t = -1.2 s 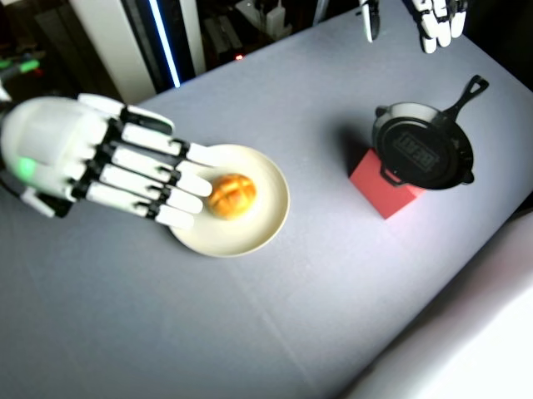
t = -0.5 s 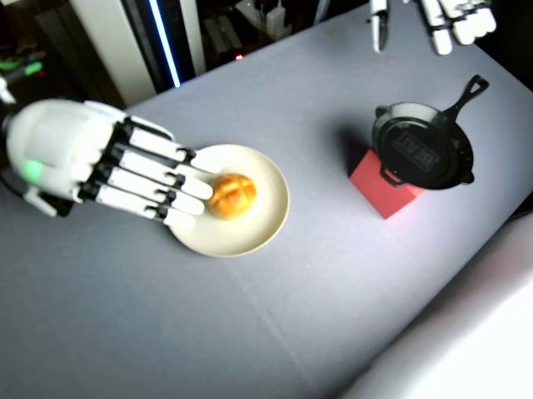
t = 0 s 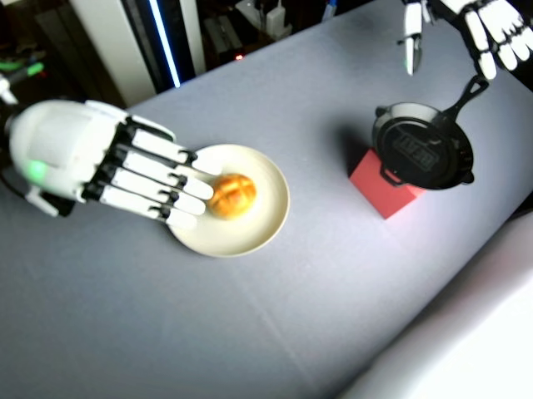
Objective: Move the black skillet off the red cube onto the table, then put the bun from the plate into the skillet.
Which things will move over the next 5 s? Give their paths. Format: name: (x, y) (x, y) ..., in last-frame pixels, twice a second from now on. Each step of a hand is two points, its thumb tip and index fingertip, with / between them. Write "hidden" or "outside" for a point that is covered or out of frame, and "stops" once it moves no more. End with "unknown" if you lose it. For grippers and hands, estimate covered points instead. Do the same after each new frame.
black skillet: (426, 141) (426, 141) (426, 141) (426, 139) (425, 126) (412, 101) (380, 71) (340, 94) (315, 109) (316, 113) (318, 116)
left white robot hand: (175, 140)/(222, 170) (175, 143)/(221, 172) (175, 145)/(220, 174) (176, 146)/(220, 176) (177, 144)/(221, 174) (179, 143)/(221, 174) (179, 144)/(221, 175) (179, 144)/(220, 176) (179, 144)/(220, 176) (179, 146)/(221, 176) (183, 152)/(225, 179)
right white robot hand: (411, 74)/(490, 77) (422, 85)/(479, 94) (433, 97)/(469, 111) (441, 103)/(460, 121) (438, 88)/(457, 105) (428, 65)/(447, 81) (408, 42)/(426, 56) (380, 63)/(390, 82) (362, 81)/(372, 100) (356, 89)/(380, 109) (349, 80)/(386, 104)

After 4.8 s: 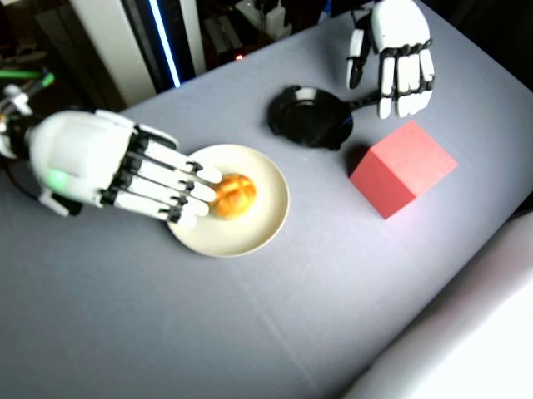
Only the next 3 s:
golden bun: (232, 196) (229, 195) (227, 195) (249, 161) (278, 118) (301, 109) (317, 119)
left white robot hand: (177, 147)/(222, 177) (191, 160)/(231, 183) (205, 174)/(241, 189) (234, 146)/(271, 154) (266, 108)/(306, 108) (297, 89)/(336, 79) (321, 83)/(358, 64)
right white robot hand: (351, 87)/(384, 116) (346, 70)/(388, 87) (341, 52)/(392, 57) (346, 38)/(408, 43) (355, 24)/(426, 34) (366, 18)/(437, 27) (376, 16)/(442, 22)

